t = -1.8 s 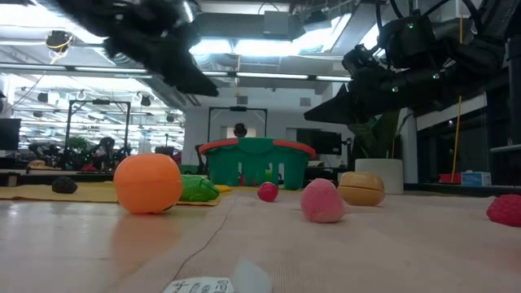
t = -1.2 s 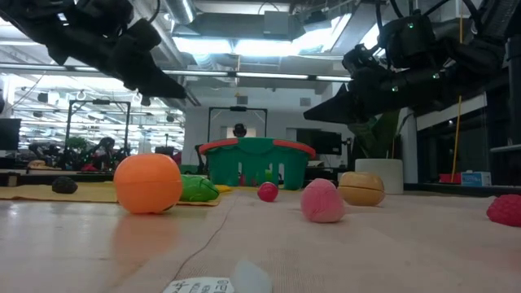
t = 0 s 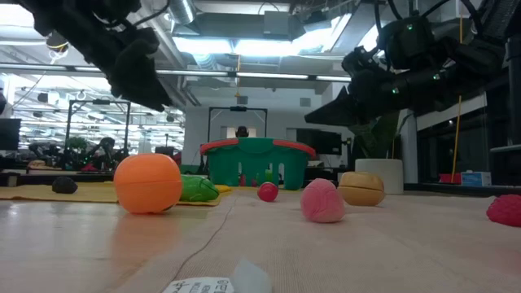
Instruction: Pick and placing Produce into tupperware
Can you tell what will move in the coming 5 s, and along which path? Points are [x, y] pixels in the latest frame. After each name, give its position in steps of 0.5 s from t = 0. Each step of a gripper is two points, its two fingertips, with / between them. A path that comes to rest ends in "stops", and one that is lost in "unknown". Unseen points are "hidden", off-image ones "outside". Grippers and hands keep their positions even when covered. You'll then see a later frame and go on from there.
robot's left gripper: [163, 110]/[169, 105] [145, 114]/[155, 111] [128, 132]/[140, 135] [135, 131]/[147, 134] [134, 131]/[148, 135] [132, 132]/[149, 136] [136, 159]/[155, 162] [138, 166]/[157, 170] [135, 172]/[153, 176] [135, 172]/[153, 176] [137, 180]/[155, 186]

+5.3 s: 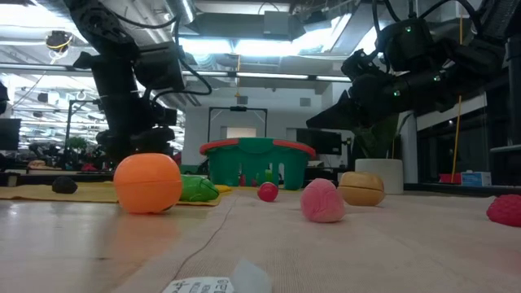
light green toy lettuce: hidden hidden hidden hidden hidden [163, 108] [173, 96] [180, 81] [191, 81] [203, 82] [230, 94]
robot's left gripper: [137, 180]/[154, 186] [137, 181]/[155, 186] [138, 182]/[152, 186] [148, 175]/[159, 177] [153, 136]/[161, 136] [169, 118]/[174, 113] [184, 104]/[182, 94] [187, 77]/[177, 66] [192, 76]/[184, 65] [211, 83]/[209, 74] [237, 100]/[241, 96]

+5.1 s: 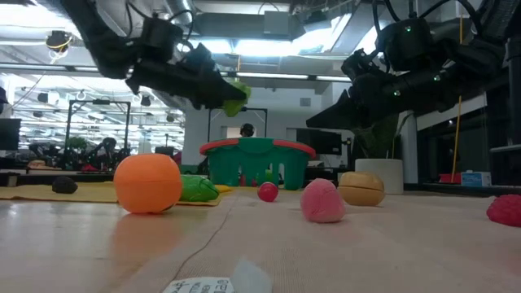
light green toy lettuce: [235, 97] [247, 103] [248, 109] [245, 109] [241, 107] [245, 121] [247, 145] [247, 159] [245, 166] [243, 173] [243, 176]
robot's left gripper: [240, 102]/[245, 97] [251, 105]/[255, 101] [251, 112]/[255, 108] [249, 110]/[251, 107] [243, 111]/[244, 108] [249, 130]/[249, 128] [253, 146]/[252, 145] [250, 152]/[250, 151] [247, 153]/[247, 154] [244, 153]/[246, 156] [246, 137]/[248, 140]

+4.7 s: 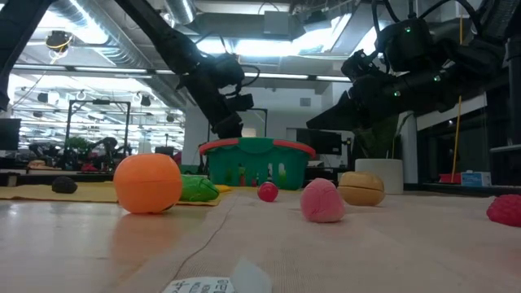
robot's left gripper: [244, 152]/[246, 155] [249, 117]/[252, 117] [235, 93]/[233, 88] [199, 87]/[195, 81] [182, 86]/[176, 80] [179, 79]/[169, 70] [178, 81]/[168, 71] stops
robot's right gripper: [306, 126]/[306, 126] [306, 126]/[306, 126] [305, 122]/[305, 123] [304, 120]/[304, 121] [315, 94]/[313, 96] [341, 95]/[330, 99] [398, 81]/[379, 94] [467, 83]/[435, 103] [503, 127]/[462, 137] [510, 143]/[461, 145] outside/[482, 168]

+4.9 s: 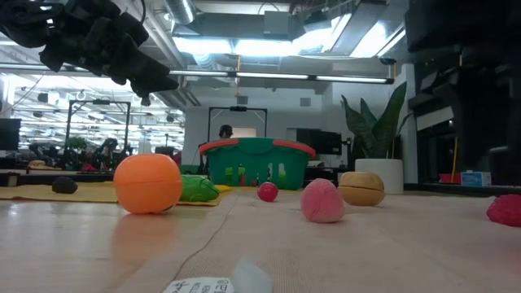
bumpy red toy berry: [510, 211] [510, 211] [510, 211] [510, 211] [510, 211] [508, 210] [485, 171] [431, 126] [376, 104] [347, 83] [326, 87]
robot's left gripper: [177, 85]/[168, 73] [177, 85]/[168, 73] [177, 85]/[168, 73] [177, 85]/[168, 73] [177, 85]/[168, 73] [177, 85]/[168, 73] [177, 86]/[168, 73] [175, 90]/[165, 79] [177, 82]/[163, 73] [168, 92]/[151, 84] [171, 96]/[158, 89]
robot's right gripper: outside/[477, 168] outside/[496, 184] outside/[496, 202] outside/[497, 217] outside/[502, 218] outside/[510, 220] [506, 178]/[489, 178] [429, 116]/[423, 120] [370, 106]/[367, 111] [342, 73]/[338, 81] [323, 91]/[323, 96]

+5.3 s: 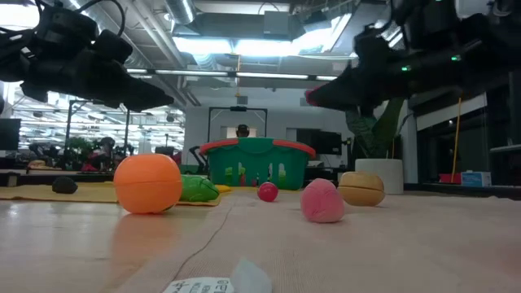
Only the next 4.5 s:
bumpy red toy berry: [313, 97] [292, 104] [285, 103] [278, 101] [267, 110] [267, 110] hidden hidden hidden hidden
robot's right gripper: [306, 98]/[308, 102] [286, 106]/[290, 109] [277, 105]/[282, 107] [273, 102]/[277, 105] [262, 112]/[266, 113] [264, 114]/[267, 114] [263, 124]/[267, 125] [253, 143]/[256, 143] [255, 151]/[258, 151] [254, 151]/[258, 151]

